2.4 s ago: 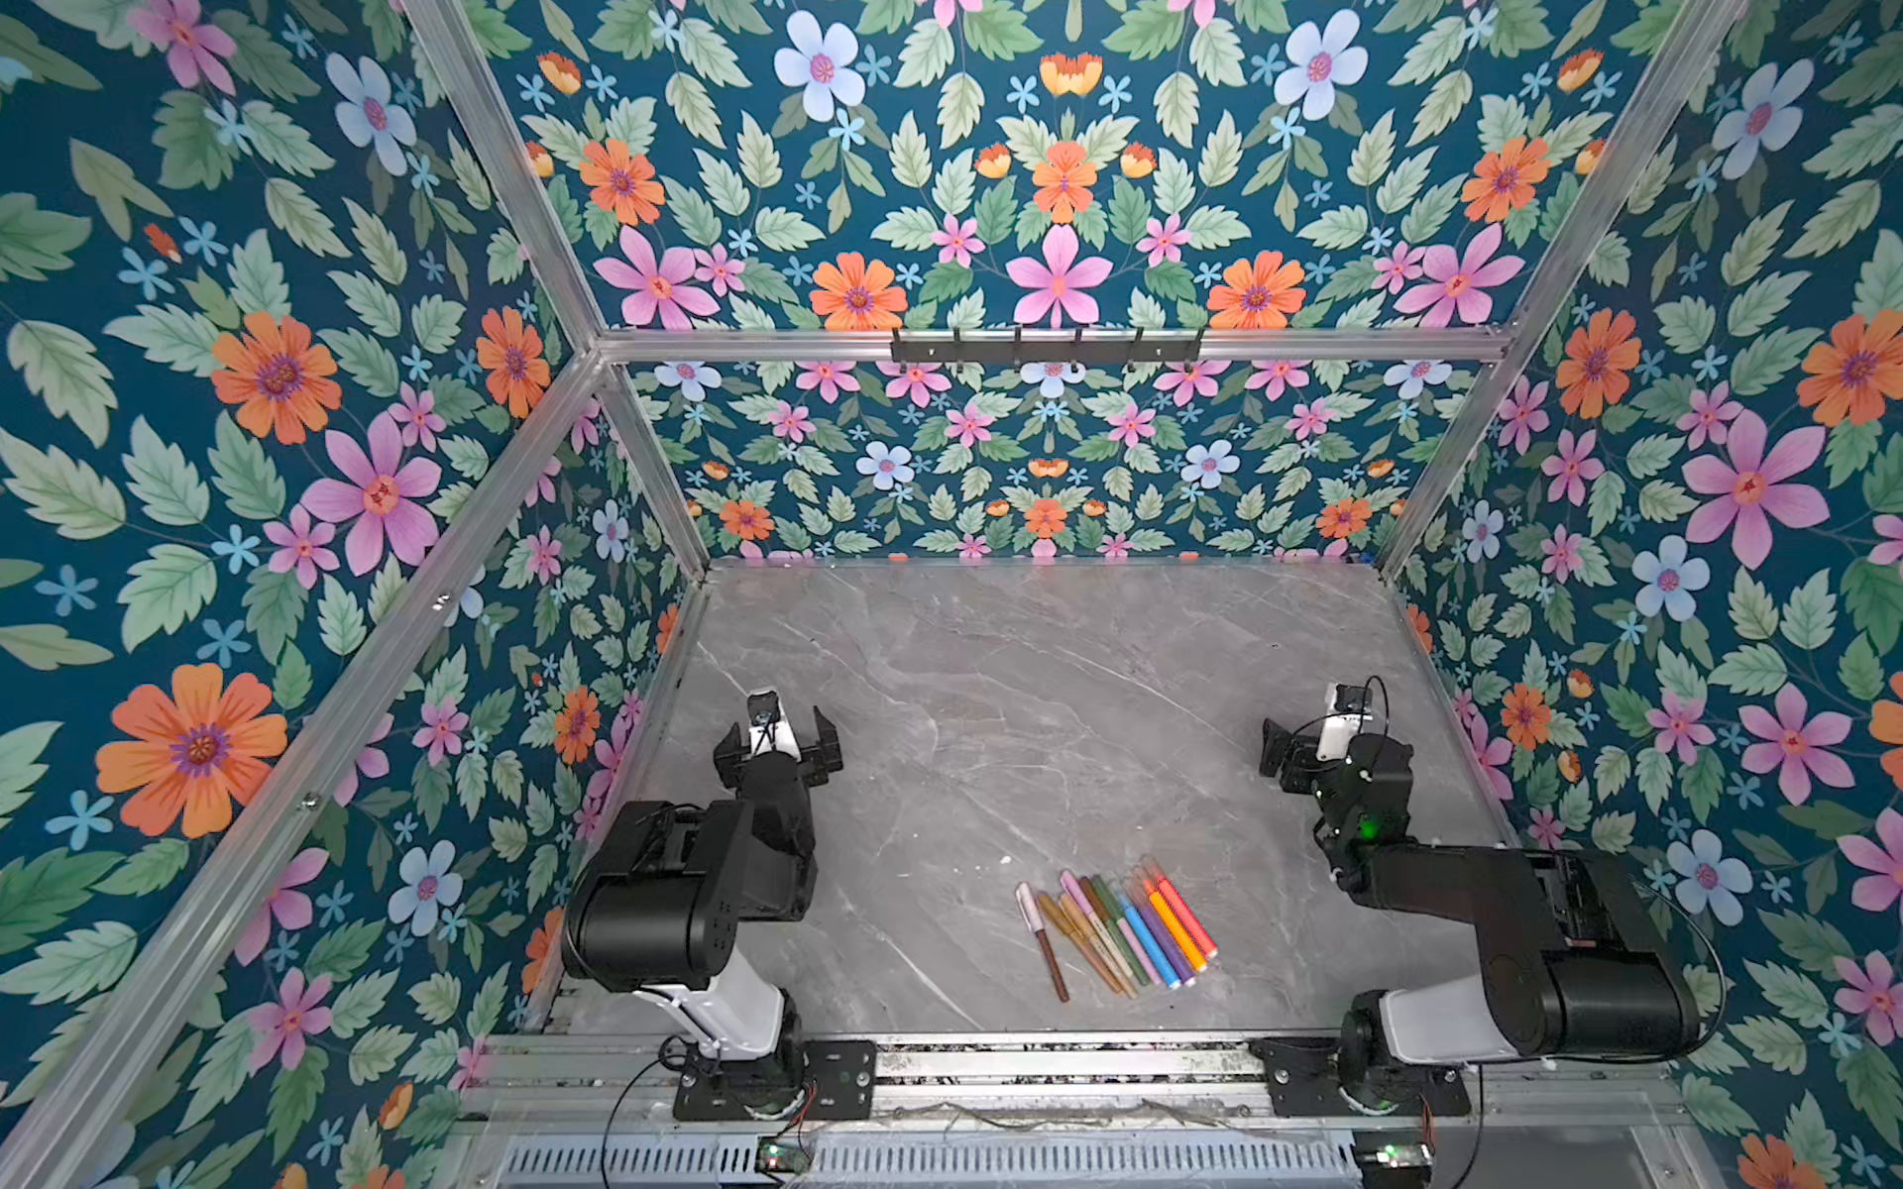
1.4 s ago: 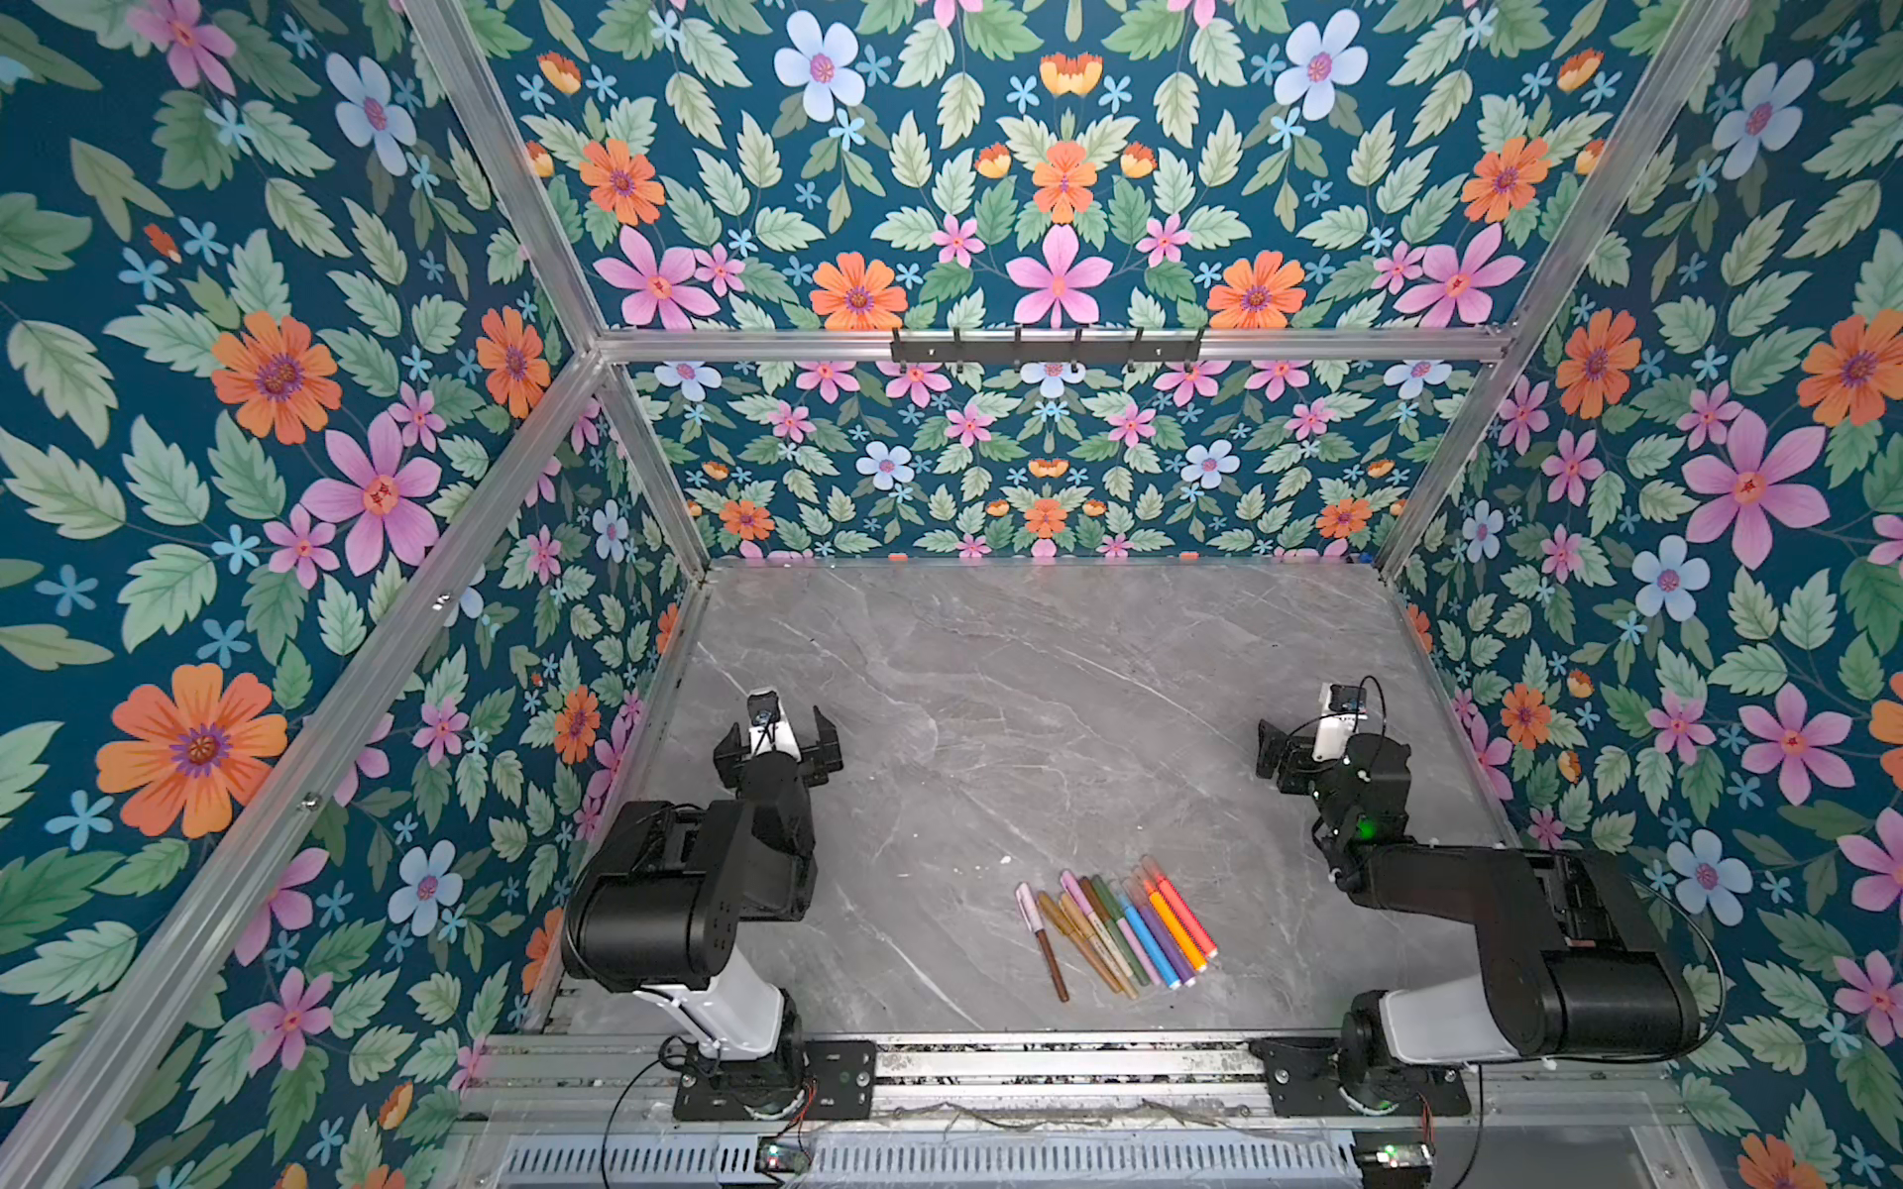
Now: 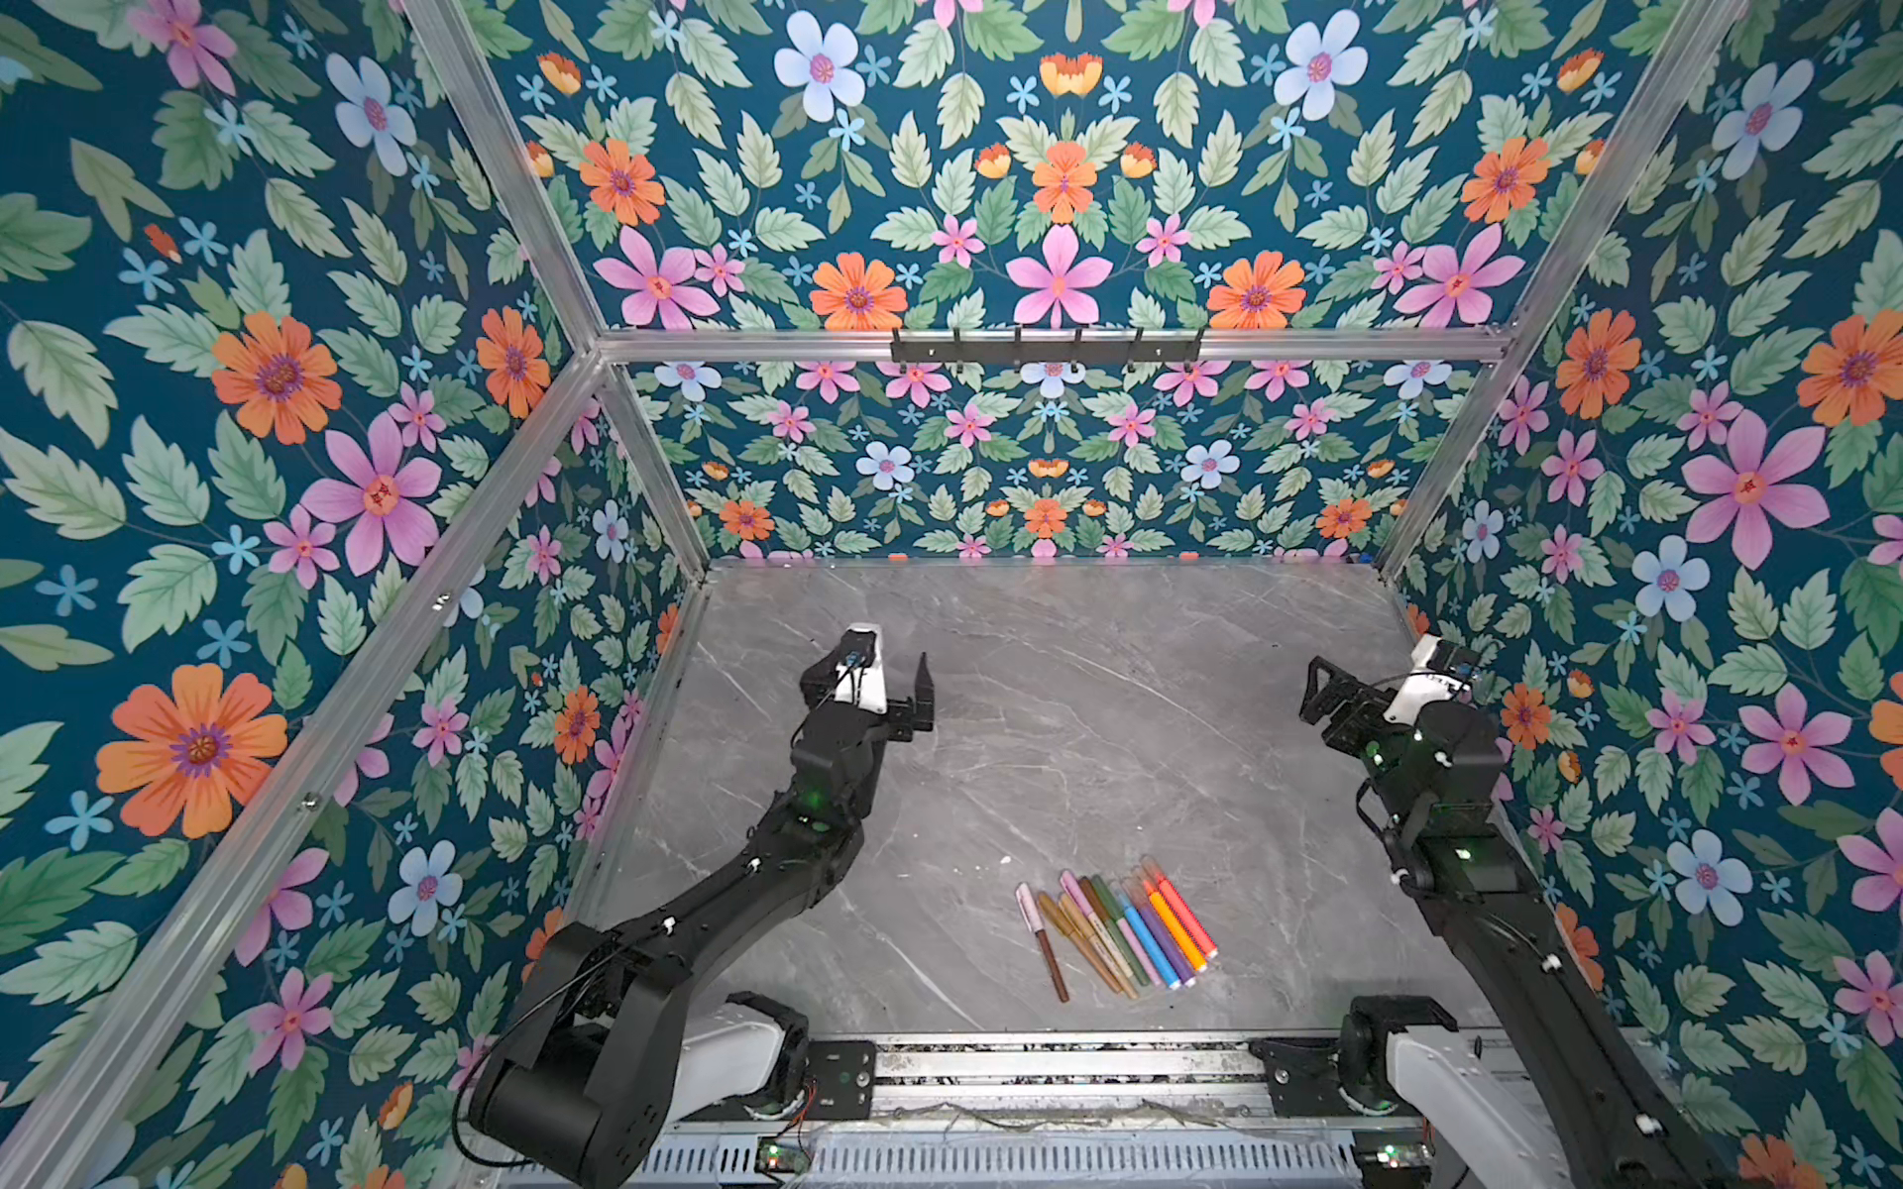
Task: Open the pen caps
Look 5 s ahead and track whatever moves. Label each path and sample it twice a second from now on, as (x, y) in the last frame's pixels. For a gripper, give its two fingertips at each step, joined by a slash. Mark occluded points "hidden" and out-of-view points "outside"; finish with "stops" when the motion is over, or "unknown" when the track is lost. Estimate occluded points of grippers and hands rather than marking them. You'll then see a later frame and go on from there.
red pen: (1183, 910) (1183, 910) (1183, 910) (1183, 910) (1183, 910) (1183, 910) (1192, 895) (1168, 870) (1114, 837) (1083, 818) (1084, 819)
translucent red pen cap: (1151, 868) (1151, 868) (1151, 868) (1151, 868) (1151, 868) (1151, 868) hidden hidden hidden (1077, 773) (1080, 773)
robot's left gripper: (840, 652)/(917, 658) (906, 758)/(974, 769) (902, 792)/(959, 805) (909, 794)/(970, 812) (908, 792)/(973, 812) (906, 791)/(972, 811) (906, 766)/(973, 784) (946, 748)/(1005, 755) (1018, 762)/(1057, 758) (1051, 766)/(1076, 759) (1073, 763)/(1081, 761)
robot's right gripper: (1316, 662)/(1382, 690) (1190, 804)/(1237, 824) (1163, 897)/(1184, 897) (1195, 923)/(1216, 924) (1195, 925)/(1217, 926) (1190, 925)/(1212, 927) (1201, 913)/(1217, 915) (1174, 861)/(1182, 861) (1099, 830)/(1105, 830) (1074, 842)/(1079, 843) (1073, 842)/(1078, 842)

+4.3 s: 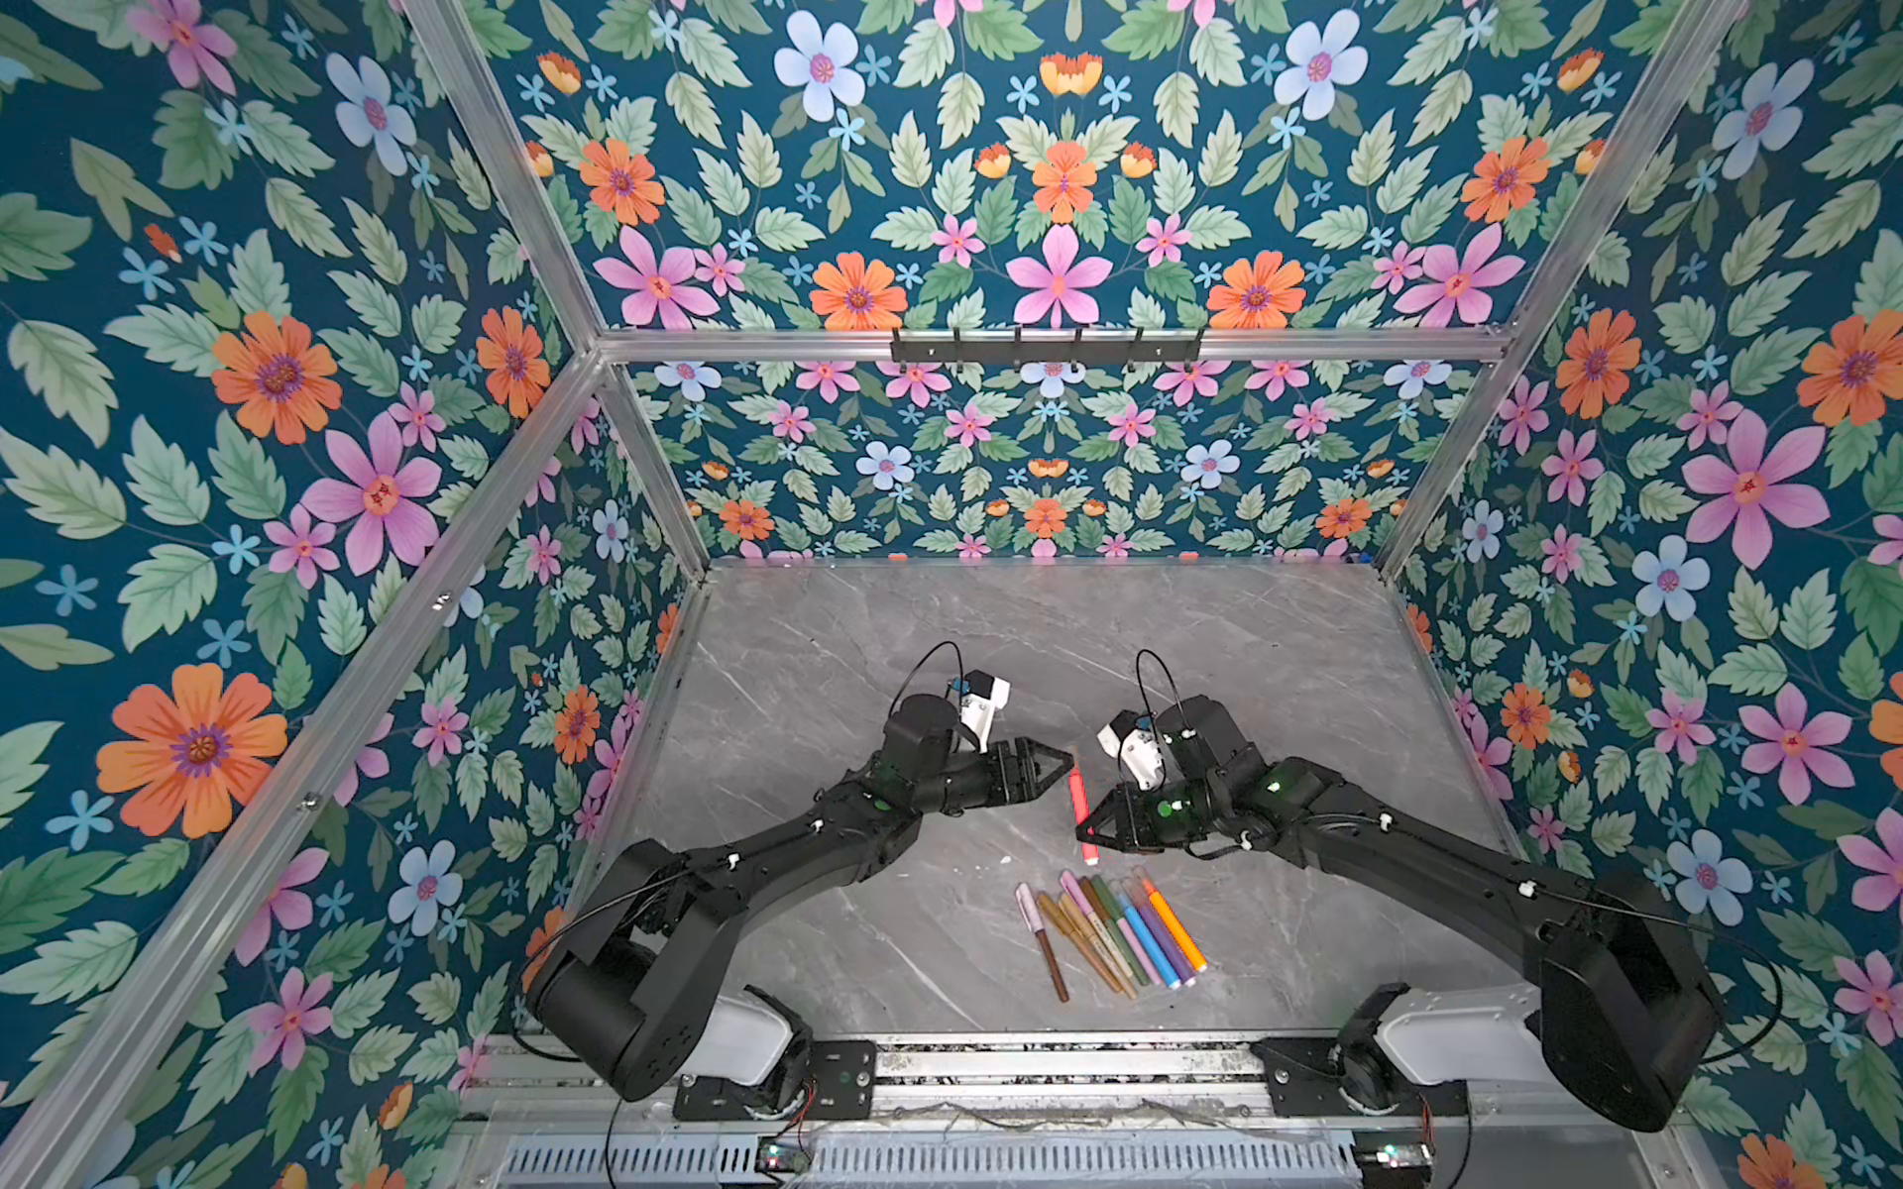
red pen: (1082, 817) (1083, 819) (1085, 820) (1087, 820) (1090, 820) (1098, 836) (1106, 856) (1110, 815) (1115, 773) (1118, 739) (1120, 736)
translucent red pen cap: (1076, 773) (1079, 773) (1081, 773) (1083, 772) (1085, 770) hidden hidden hidden hidden hidden (1023, 743)
robot's left gripper: (1039, 766)/(1070, 760) (1068, 766)/(1083, 762) (1083, 758)/(1087, 757) (1088, 754)/(1092, 753) (1090, 756)/(1092, 754) (1086, 682)/(1089, 680) (1025, 694)/(1030, 693) (1006, 733)/(1012, 732) (1019, 739)/(1026, 739) stops
robot's right gripper: (1079, 833)/(1084, 833) (1072, 844)/(1077, 844) (1076, 839)/(1086, 839) (1086, 830)/(1100, 831) (1088, 831)/(1093, 832) (1082, 840)/(1086, 840) (1101, 875)/(1105, 875) (1133, 877)/(1138, 878) (1168, 793)/(1173, 794) (1111, 750)/(1116, 750) (1115, 751)/(1119, 751)

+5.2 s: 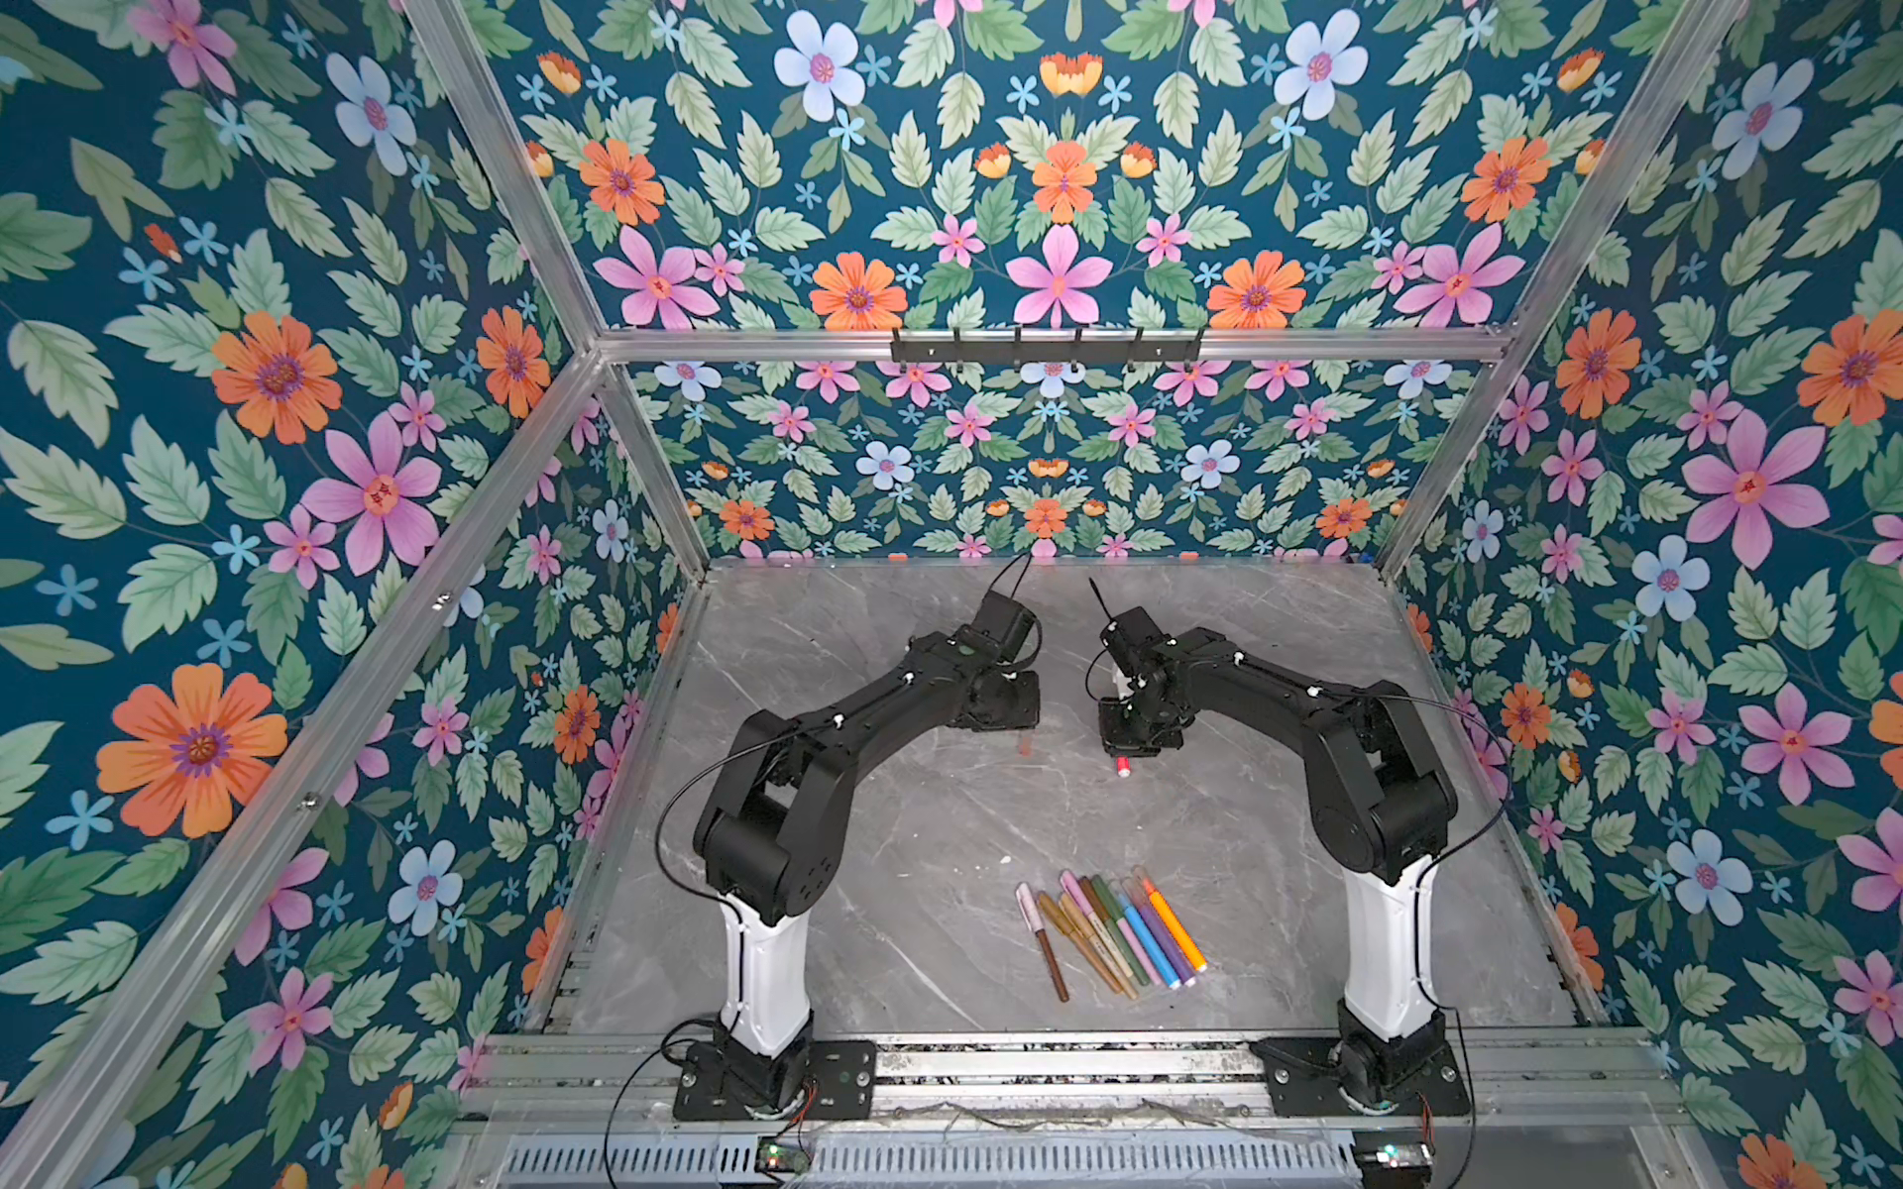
orange pen: (1175, 927) (1175, 927) (1175, 927) (1175, 927) (1175, 927) (1182, 924) (1197, 913) (1200, 894) (1162, 867) (1125, 847) (1119, 847)
translucent orange pen cap: (1145, 883) (1145, 883) (1145, 883) (1145, 883) (1145, 883) (1155, 879) (1177, 870) hidden (1133, 806) (1113, 799) (1108, 797)
robot's left gripper: (1007, 717)/(1030, 715) (982, 704)/(1013, 703) (981, 704)/(1013, 703) (960, 700)/(994, 701) (868, 725)/(924, 728) (875, 739)/(929, 740) (904, 731)/(956, 731) (947, 739)/(992, 740) (983, 750)/(1020, 745) (1066, 768)/(1086, 766) (1112, 785)/(1128, 783)
robot's right gripper: (1118, 750)/(1122, 751) (1119, 755)/(1128, 756) (1115, 754)/(1130, 755) (1139, 774)/(1160, 775) (1176, 918)/(1193, 917) (1182, 947)/(1198, 948) (1202, 934)/(1216, 936) (1209, 928)/(1220, 930) (1173, 875)/(1180, 875) (1119, 871)/(1125, 871) (1113, 867)/(1118, 867)

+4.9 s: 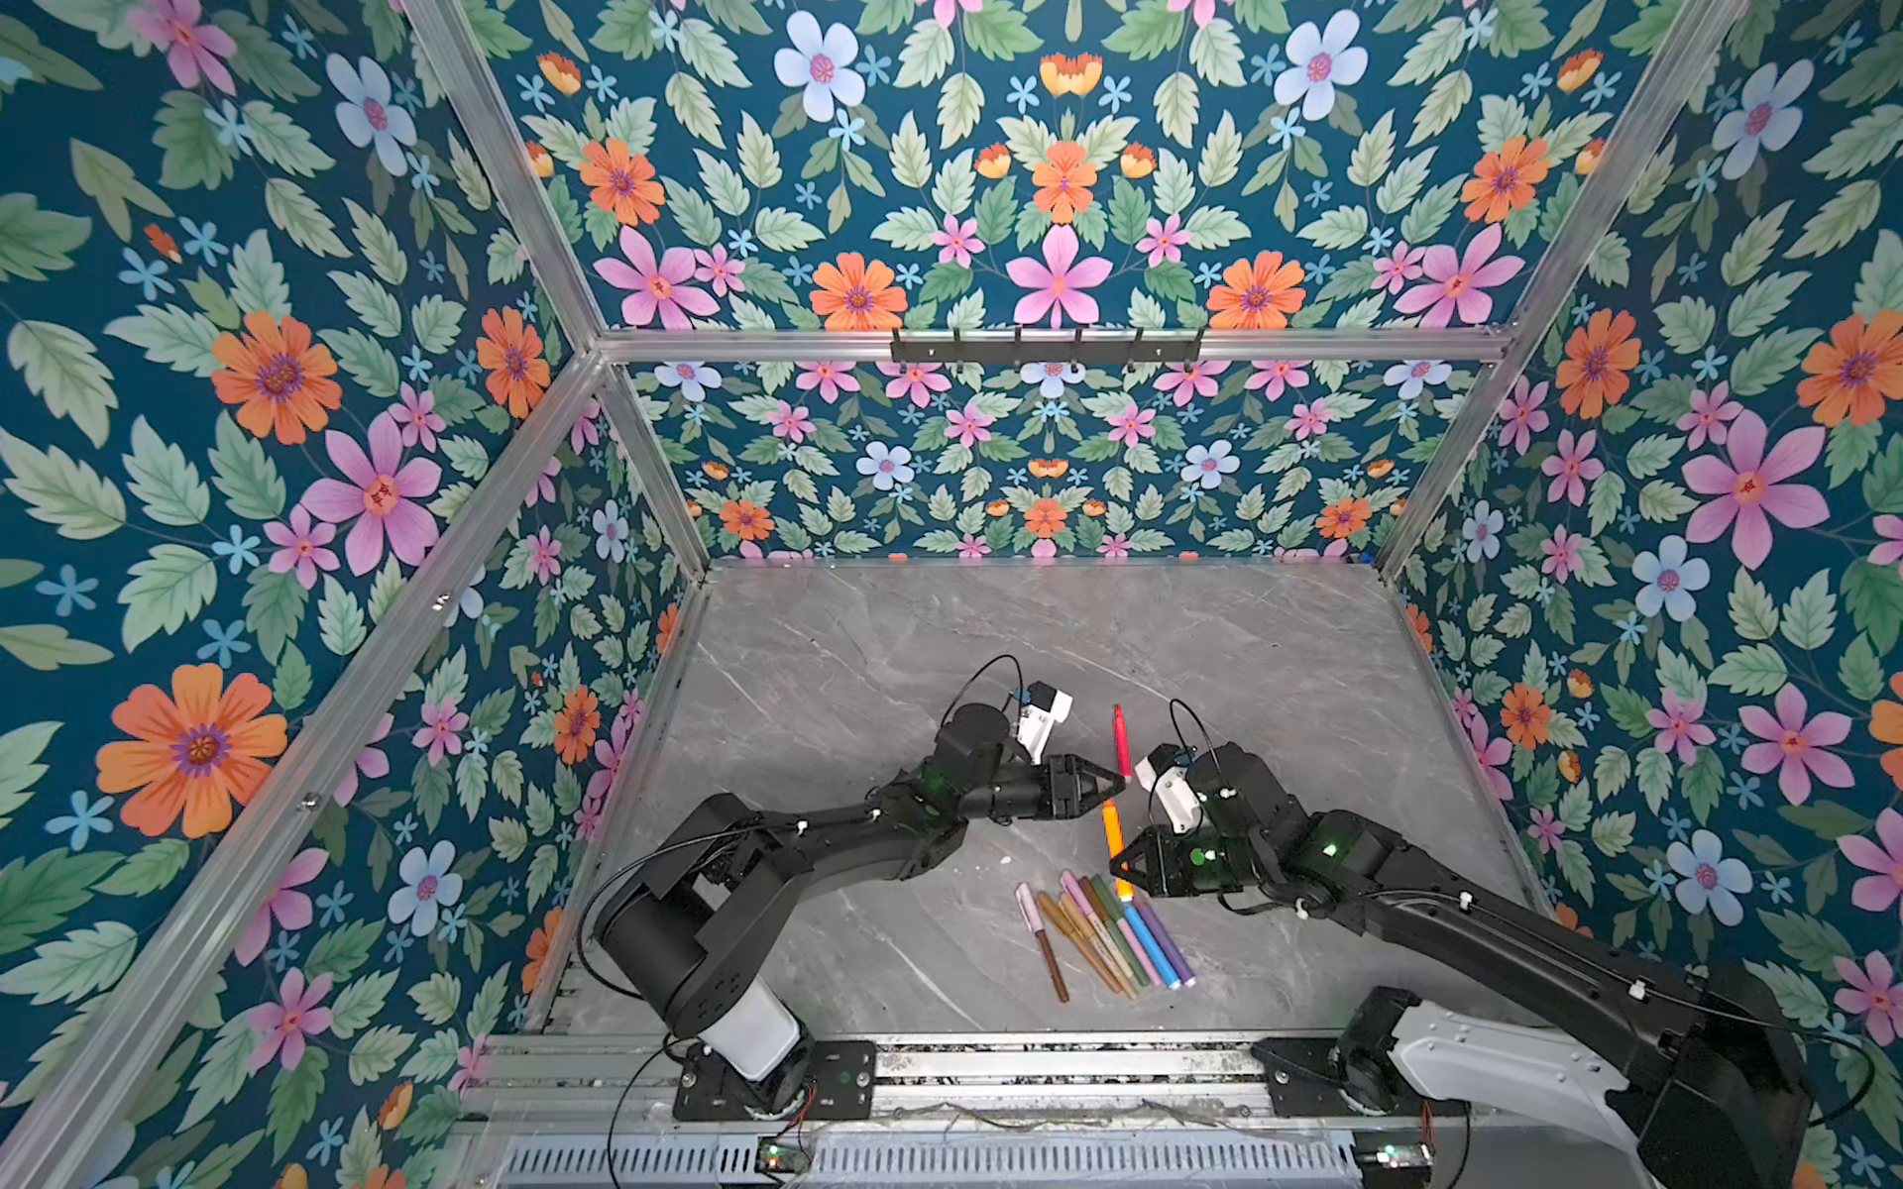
orange pen: (1118, 847) (1123, 847) (1125, 848) (1121, 850) (1114, 839) (1096, 821) (1085, 817) (1073, 857) (1081, 883) (1121, 883) (1130, 883)
translucent orange pen cap: (1106, 797) (1116, 797) (1123, 797) (1120, 797) (1112, 787) (1095, 770) (1080, 767) hidden hidden (999, 725) (1005, 733)
robot's left gripper: (1104, 783)/(1122, 781) (1123, 785)/(1133, 784) (1131, 785)/(1135, 785) (1128, 789)/(1132, 789) (1125, 787)/(1129, 786) (1105, 754)/(1108, 752) (1085, 749)/(1088, 747) (1066, 748)/(1069, 746) (1004, 676)/(1008, 673) (992, 720)/(998, 718) (999, 745)/(1005, 744)
robot's right gripper: (1113, 867)/(1119, 867) (1120, 863)/(1126, 863) (1118, 865)/(1131, 865) (1111, 847)/(1130, 850) (1104, 840)/(1108, 840) (1089, 818)/(1094, 818) (1076, 815)/(1081, 816) (1070, 816)/(1074, 816) (1066, 886)/(1071, 885) (1111, 883)/(1116, 883) (1124, 879)/(1130, 879)

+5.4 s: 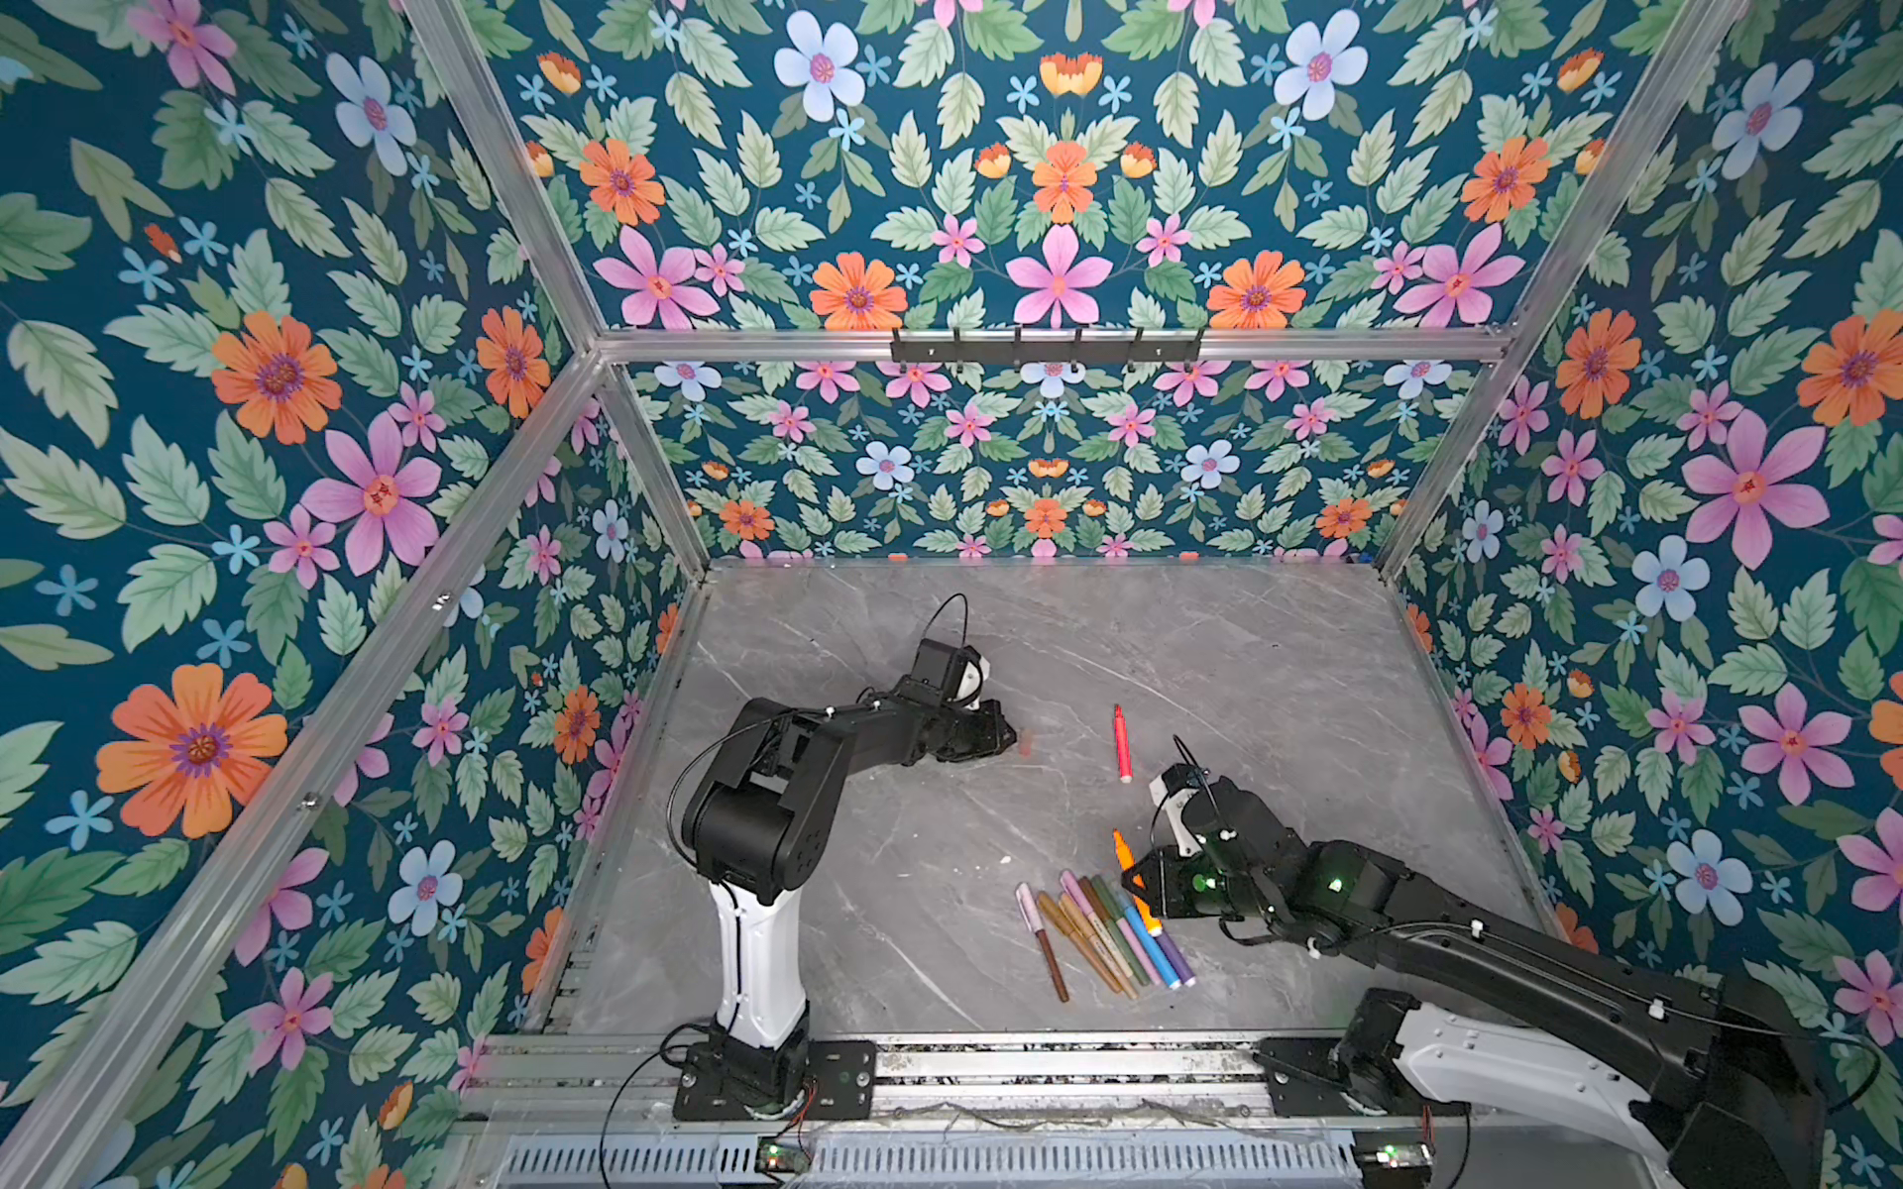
orange pen: (1136, 883) (1136, 883) (1136, 883) (1166, 832) (1163, 763) (1144, 745) stops
robot's left gripper: (1003, 740)/(1013, 738) (1003, 738)/(1017, 735) (999, 736)/(1014, 732) (981, 688)/(998, 687) (906, 763)/(931, 768) (890, 766)/(915, 772) stops
robot's right gripper: (1126, 880)/(1130, 880) (1126, 881)/(1131, 881) (1127, 882)/(1131, 882) (1155, 831)/(1160, 832) (1160, 760)/(1165, 761) (1140, 742)/(1145, 743) (1137, 732)/(1141, 733) (1138, 732)/(1145, 735) (1134, 732)/(1149, 738) (1131, 726)/(1149, 734) (1155, 837)/(1175, 838)

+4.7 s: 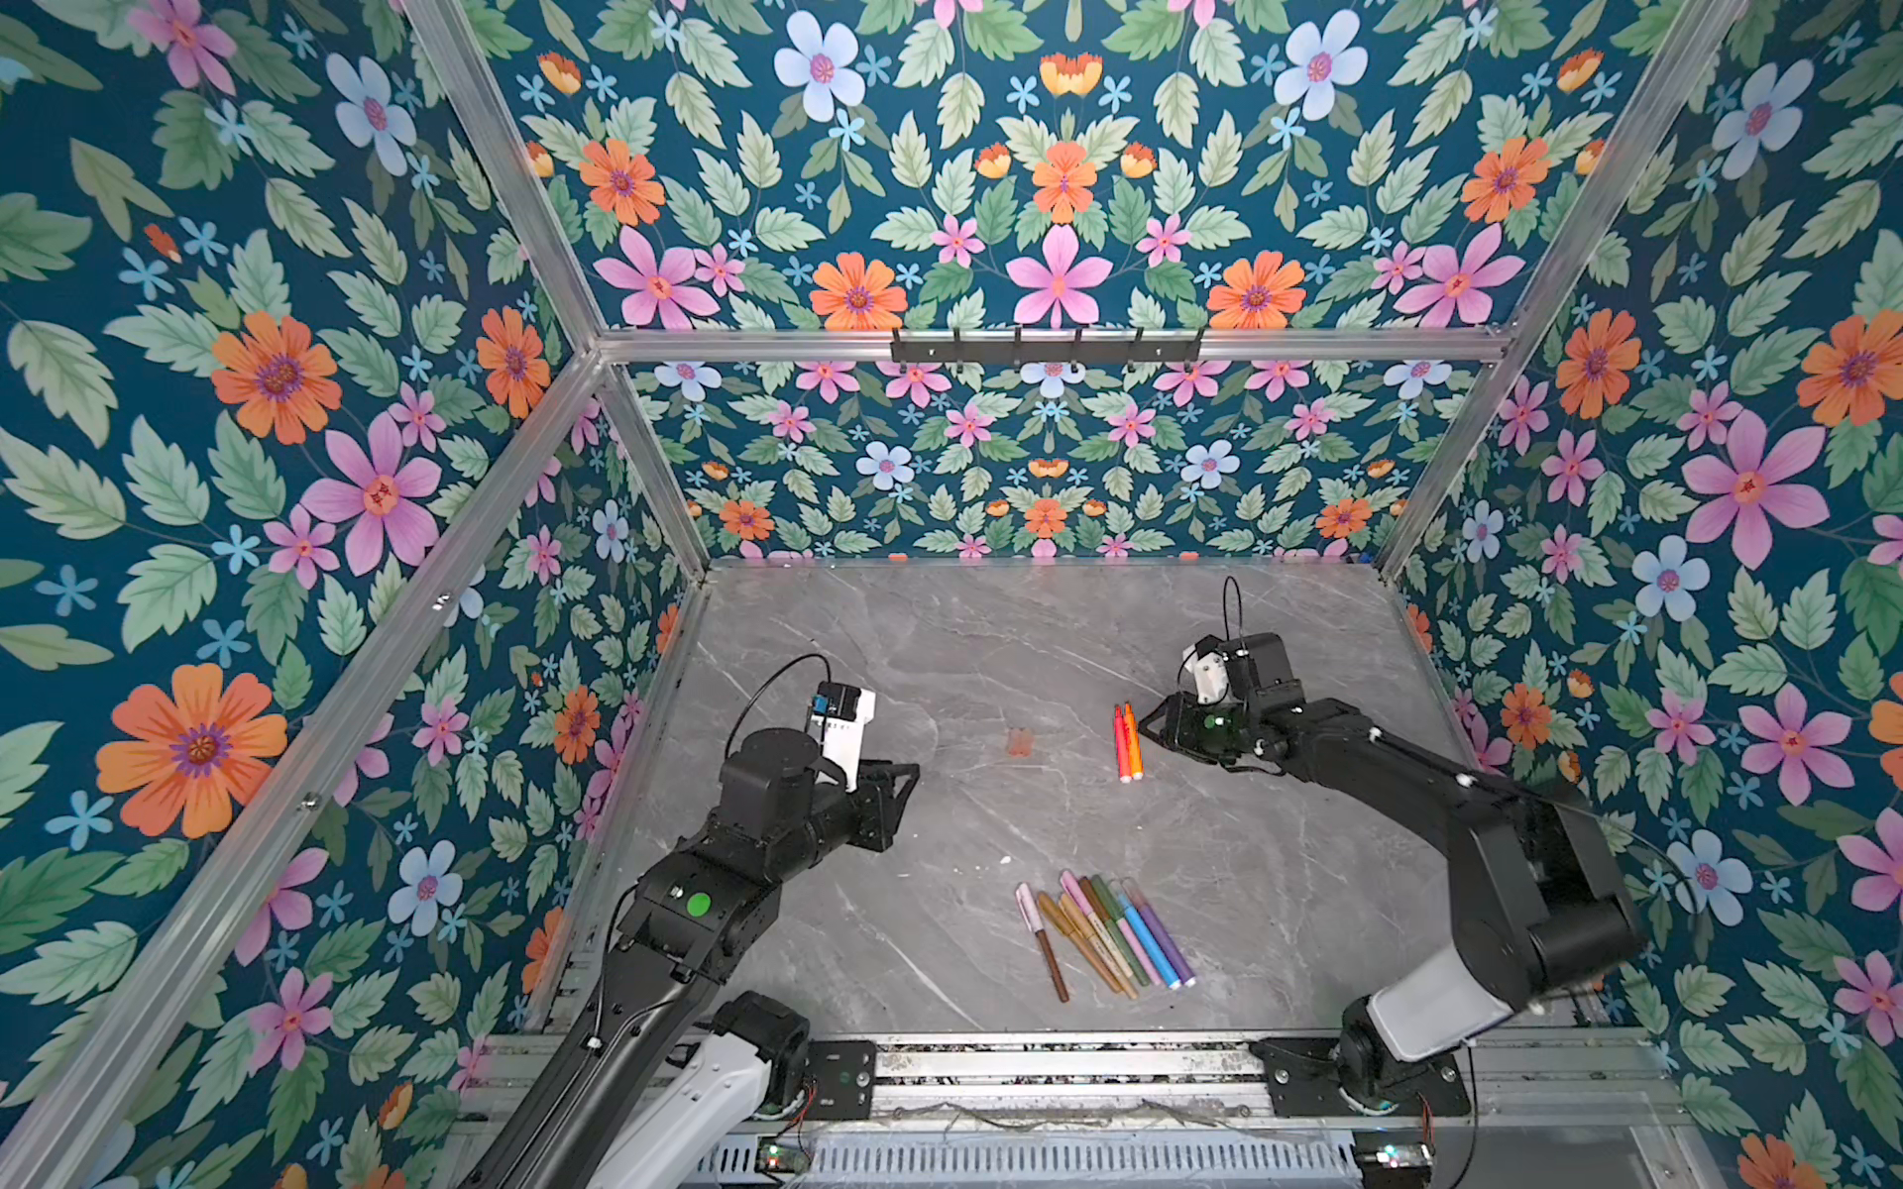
robot's left gripper: (896, 767)/(920, 772) (891, 764)/(913, 769) (890, 764)/(912, 768) (890, 765)/(913, 769) (910, 736)/(935, 738) (919, 748)/(944, 750) (909, 745)/(937, 746) (906, 743)/(935, 744) (907, 743)/(935, 743) (907, 745)/(936, 745) (995, 788)/(1018, 787)
robot's right gripper: (1141, 725)/(1159, 732) (1170, 899)/(1189, 900) (1170, 944)/(1186, 944) (1172, 951)/(1187, 950) (1179, 949)/(1194, 948) (1174, 958)/(1189, 956) (1180, 949)/(1195, 947) (1175, 947)/(1193, 945) (1178, 949)/(1197, 947) (1189, 948)/(1197, 947) (1133, 897)/(1140, 895)

